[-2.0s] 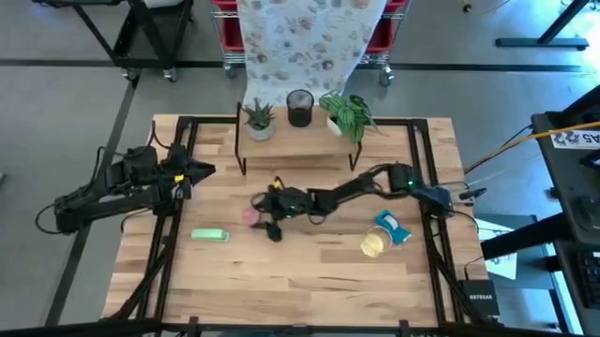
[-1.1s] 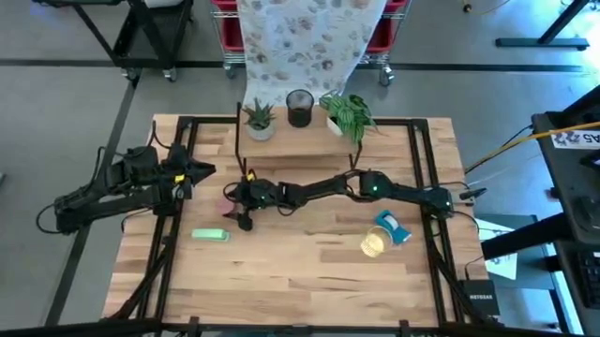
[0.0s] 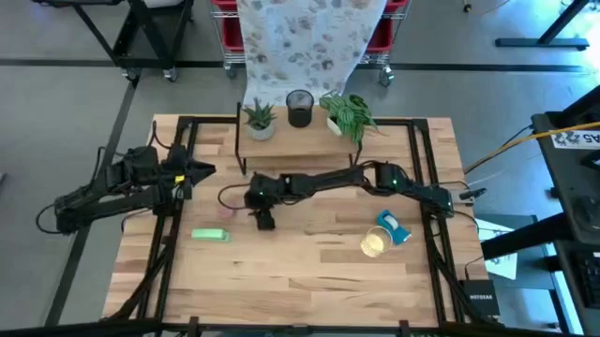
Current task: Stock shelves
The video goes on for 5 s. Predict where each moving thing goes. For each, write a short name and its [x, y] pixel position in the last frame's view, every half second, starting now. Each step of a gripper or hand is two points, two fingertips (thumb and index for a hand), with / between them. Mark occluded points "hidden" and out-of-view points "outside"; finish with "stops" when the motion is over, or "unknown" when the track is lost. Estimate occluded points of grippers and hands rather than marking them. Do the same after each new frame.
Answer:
pink round container: [225, 210] [219, 211] [211, 211] stops
left gripper: [216, 170]/[216, 167] [216, 170]/[216, 167] [216, 170]/[216, 166] [220, 164]/[220, 160] [233, 159]/[232, 151] [250, 154]/[247, 141] [247, 147]/[241, 130] [251, 139]/[246, 123] stops
right gripper: [248, 214]/[249, 199] [232, 209]/[232, 204] [225, 206]/[227, 201] [244, 195]/[244, 184] [263, 175]/[263, 160] [277, 152]/[278, 137] [273, 157]/[274, 137] [273, 146]/[274, 127] stops

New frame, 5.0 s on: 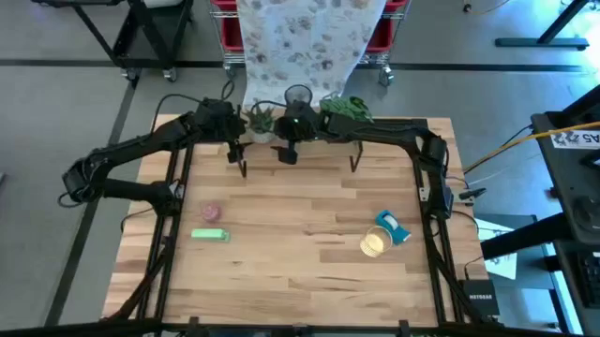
succulent in grey pot: [261, 124] [262, 124] [263, 126] [263, 129] [264, 131] stops

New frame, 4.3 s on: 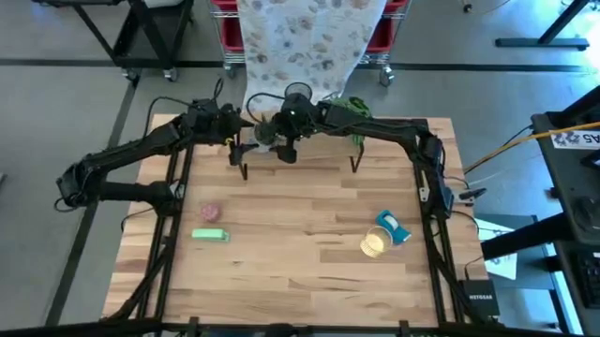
succulent in grey pot: [264, 135] [265, 134] [265, 134] [265, 134] [266, 133] [267, 132] [265, 139] [263, 154] [263, 177] [265, 206] [266, 220]
left gripper: [260, 145]/[255, 125] [259, 147]/[254, 128] [258, 149]/[254, 130] [258, 152]/[253, 132] [259, 150]/[254, 130] [259, 149]/[254, 128] [261, 156]/[256, 134] [263, 169]/[260, 146] [265, 190]/[263, 168] [268, 216]/[267, 196] [270, 229]/[263, 210]
right gripper: [269, 150]/[268, 130] [271, 150]/[269, 130] [273, 150]/[271, 130] [276, 151]/[272, 130] [275, 149]/[271, 129] [274, 148]/[271, 127] [273, 154]/[270, 133] [272, 166]/[268, 145] [273, 188]/[267, 167] [274, 216]/[267, 196] [276, 230]/[269, 210]

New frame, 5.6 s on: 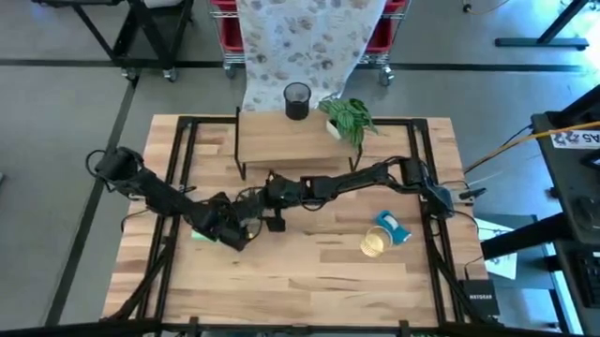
black mesh cup: [297, 101] [297, 101] [297, 101] [297, 101] [297, 101] [300, 102] [300, 102] [299, 139] [300, 201] [319, 220] [362, 193]
left gripper: [259, 220]/[243, 201] [250, 224]/[237, 207] [242, 229]/[231, 213] [241, 228]/[232, 216] [242, 228]/[232, 216] [244, 230]/[235, 215] [245, 230]/[237, 212] [245, 231]/[237, 212] [245, 232]/[236, 213] [244, 237]/[232, 218] [244, 237]/[232, 219]
right gripper: [258, 218]/[255, 198] [272, 211]/[270, 191] [286, 203]/[285, 185] [300, 183]/[298, 164] [295, 127]/[298, 113] [297, 109]/[301, 97] [297, 107]/[303, 97] [298, 142]/[304, 134] [302, 202]/[307, 194] [321, 221]/[324, 213] [363, 195]/[366, 186]

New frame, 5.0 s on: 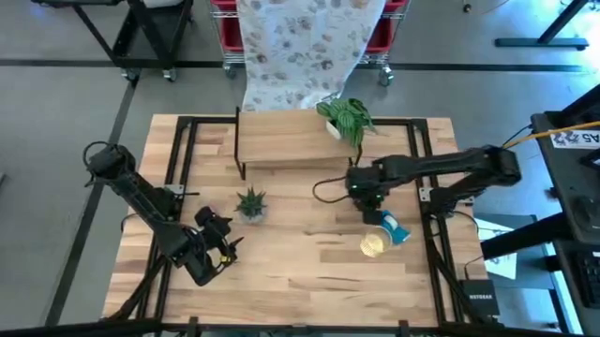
black mesh cup: [362, 193] [385, 177] [389, 173] [385, 175] stops
leafy plant in white pot: [345, 120] [345, 120] [345, 120] [345, 120] [344, 120] [341, 118] [338, 116] [333, 114] [329, 115] stops
left gripper: [244, 237]/[232, 219] [244, 237]/[232, 219] [244, 237]/[232, 219] [243, 240]/[233, 222] [260, 236]/[250, 218] [289, 196]/[279, 176] [298, 166]/[288, 145] [296, 157]/[286, 138] [296, 156]/[286, 137] [296, 156]/[286, 136] [297, 149]/[288, 130]
right gripper: [363, 195]/[366, 186] [384, 181]/[387, 172] [388, 177]/[391, 168] [383, 175]/[388, 167] [376, 167]/[382, 156] [364, 150]/[366, 133] [354, 141]/[355, 121] [344, 138]/[345, 118] [335, 141]/[337, 119] stops

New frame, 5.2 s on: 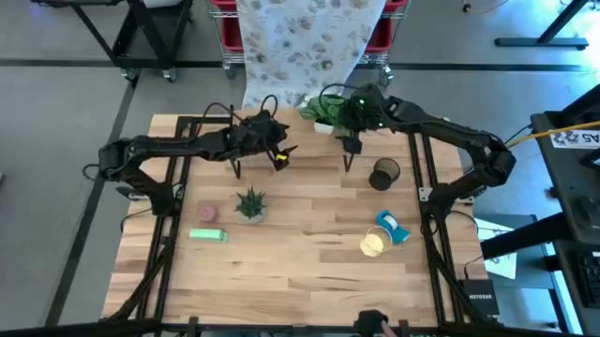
leafy plant in white pot: [325, 114] [321, 115] [318, 115] [315, 113] [311, 118] [311, 128] [308, 126] [307, 130] [305, 131] [305, 134] [306, 173]
left gripper: [298, 146]/[290, 126] [300, 144]/[294, 124] [303, 144]/[297, 124] [306, 140]/[298, 122] [309, 144]/[300, 126] [311, 163]/[305, 143] [311, 164]/[304, 144] [311, 171]/[306, 150] [308, 173]/[305, 152] [299, 180]/[293, 159] [279, 203]/[273, 179]
right gripper: [335, 138]/[335, 116] [330, 141]/[331, 119] [328, 140]/[328, 119] [325, 135]/[325, 115] [320, 141]/[321, 120] [319, 150]/[320, 128] [314, 146]/[317, 127] [312, 152]/[315, 132] [310, 153]/[313, 133] [314, 157]/[316, 136] [321, 193]/[320, 172]
hand on the right: [379, 335]/[383, 322] [373, 335]/[379, 325] [370, 335]/[375, 322] [363, 333]/[368, 317] [352, 333]/[358, 319] outside outside outside outside outside outside

